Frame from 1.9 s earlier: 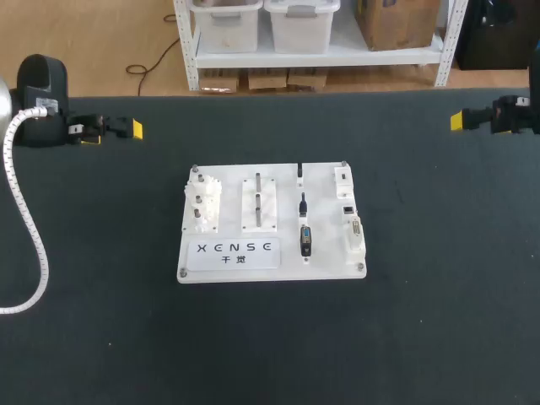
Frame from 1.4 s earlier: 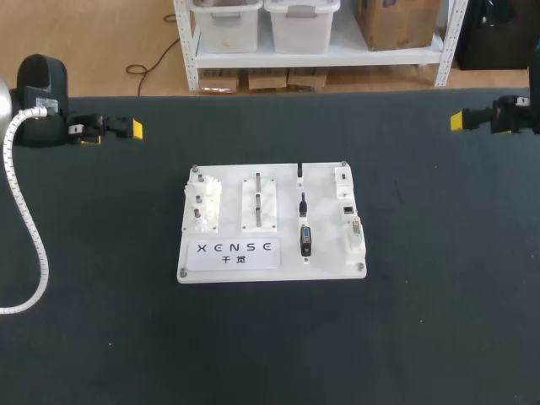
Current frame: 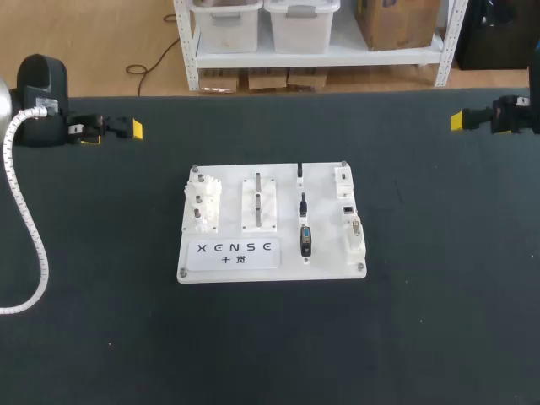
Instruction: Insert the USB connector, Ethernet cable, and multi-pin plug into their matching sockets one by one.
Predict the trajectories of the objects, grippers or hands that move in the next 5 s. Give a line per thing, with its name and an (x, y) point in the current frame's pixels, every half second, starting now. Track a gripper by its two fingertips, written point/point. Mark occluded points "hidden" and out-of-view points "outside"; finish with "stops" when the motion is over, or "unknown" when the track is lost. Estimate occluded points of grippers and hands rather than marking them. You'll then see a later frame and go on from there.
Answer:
robot's right gripper: (454, 125)/(492, 128) (434, 124)/(472, 122) (351, 129)/(396, 125) (304, 158)/(353, 153) (289, 154)/(338, 149) (289, 152)/(338, 147) (291, 153)/(340, 151) (283, 163)/(330, 159) (279, 170)/(326, 166) (279, 172)/(327, 168) (282, 174)/(329, 170)

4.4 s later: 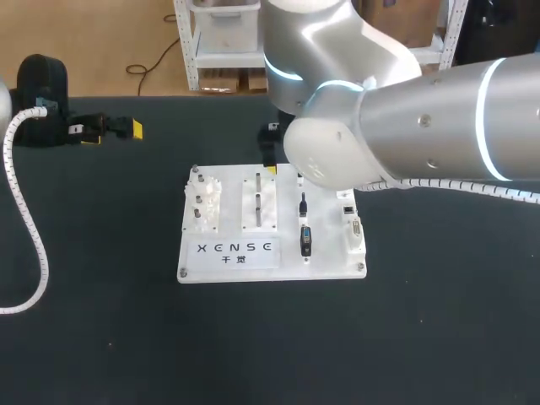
small black USB connector: (300, 170) (300, 170) (300, 170) (300, 170) (300, 170) (300, 170) (302, 168) (311, 158) (327, 163) (342, 168) (345, 169)
robot's right gripper: (279, 172)/(326, 168) (280, 173)/(327, 169) (283, 174)/(330, 172) (289, 173)/(319, 171) (296, 173)/(312, 172) (299, 174)/(308, 174) (300, 172)/(305, 172) (315, 157)/(319, 157) (340, 164)/(345, 164) (345, 171)/(349, 171) (344, 172)/(349, 172)

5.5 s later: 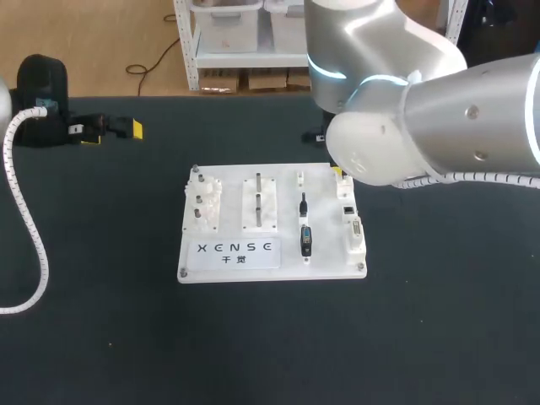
robot's right gripper: (345, 173)/(349, 172) (343, 172)/(348, 172) (344, 174)/(349, 174) (345, 177)/(350, 177) (345, 177)/(353, 177) (313, 162)/(357, 162) (292, 201)/(343, 197) (297, 213)/(333, 211) (296, 212)/(321, 211) (298, 212)/(316, 211) (301, 212)/(312, 211)

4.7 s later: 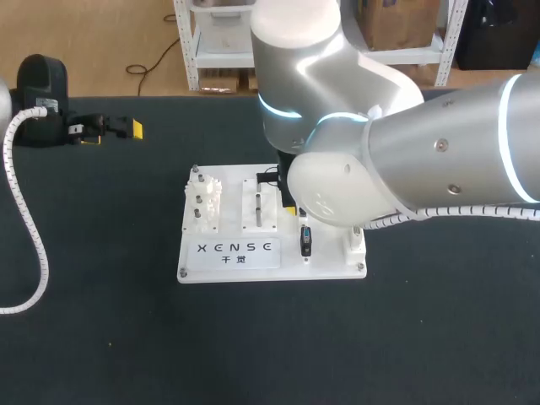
black Ethernet plug: (303, 205) (303, 205) (310, 190) (340, 183) (352, 187) (351, 192) (350, 197) (350, 202) stops
robot's right gripper: (299, 213)/(315, 211) (302, 211)/(309, 210) (307, 197)/(315, 197) (336, 190)/(344, 190) (349, 194)/(357, 194) (349, 201)/(357, 201) (347, 204)/(355, 204) (348, 209)/(356, 209) (348, 208)/(356, 208) (327, 192)/(360, 193) (294, 218)/(347, 214)

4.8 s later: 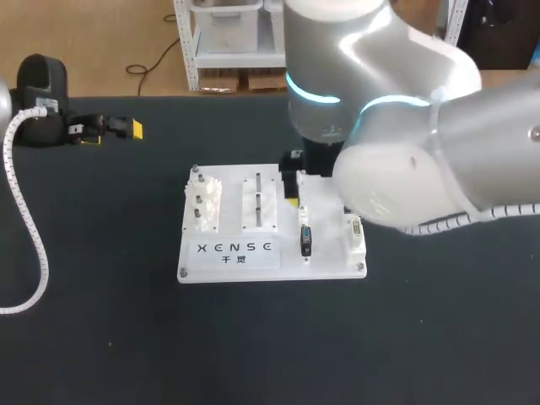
black and blue multi-pin plug: (305, 241) (305, 241) (305, 241) (305, 241) (305, 241) (305, 241) (308, 240) (313, 228) (333, 205) (352, 205) (358, 209)
robot's right gripper: (303, 203)/(356, 201) (287, 233)/(340, 227) (282, 242)/(324, 237) (294, 249)/(316, 246) (297, 247)/(316, 245) (302, 245)/(314, 244) (304, 244)/(314, 243) (309, 232)/(319, 231) (330, 208)/(340, 208) (348, 208)/(358, 207) (354, 212)/(364, 212)

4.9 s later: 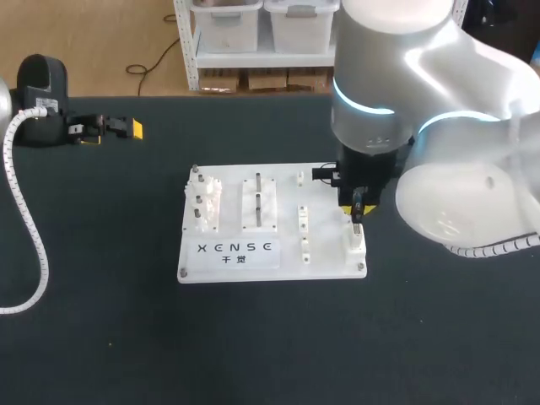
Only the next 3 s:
black and blue multi-pin plug: (358, 208) (359, 217) (359, 219) (359, 219) stops
robot's right gripper: (353, 211)/(364, 210) (355, 220)/(366, 219) (355, 222)/(366, 221) (356, 223)/(366, 223) (354, 223)/(364, 222) (354, 224)/(365, 224) (355, 227)/(366, 227)

